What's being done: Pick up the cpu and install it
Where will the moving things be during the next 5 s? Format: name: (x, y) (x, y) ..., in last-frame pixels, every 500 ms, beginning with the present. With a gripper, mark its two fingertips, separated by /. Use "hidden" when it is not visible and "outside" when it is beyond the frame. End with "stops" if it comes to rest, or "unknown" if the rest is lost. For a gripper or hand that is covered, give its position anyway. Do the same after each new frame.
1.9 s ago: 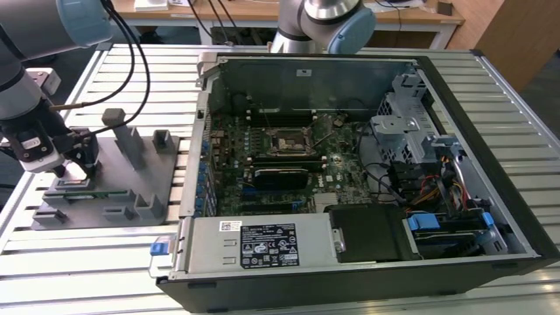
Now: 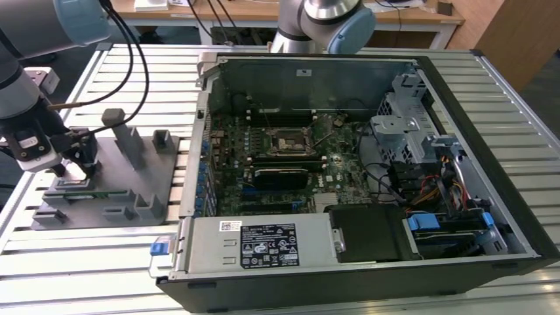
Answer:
silver square CPU: (74, 173) (72, 171) (71, 170) (71, 169) (70, 168) (69, 167) (69, 167) (68, 166) stops

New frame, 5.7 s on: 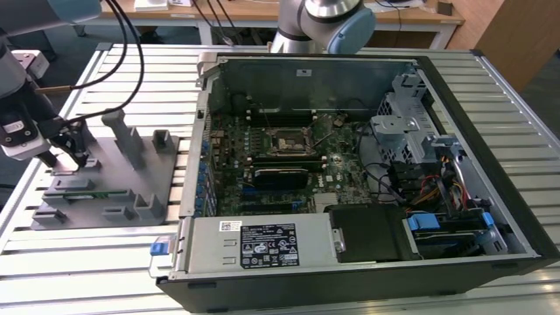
silver square CPU: (65, 162) (64, 161) (63, 160) (62, 159) (61, 158) (59, 157) (58, 155) (57, 154) (56, 152) stops
gripper: (86, 176)/(61, 178) (85, 175)/(60, 177) (85, 174)/(59, 176) (84, 173)/(59, 175) (83, 172)/(57, 173) (82, 170)/(56, 171) (81, 168)/(54, 170) (80, 167)/(53, 169) (78, 166)/(52, 167) stops

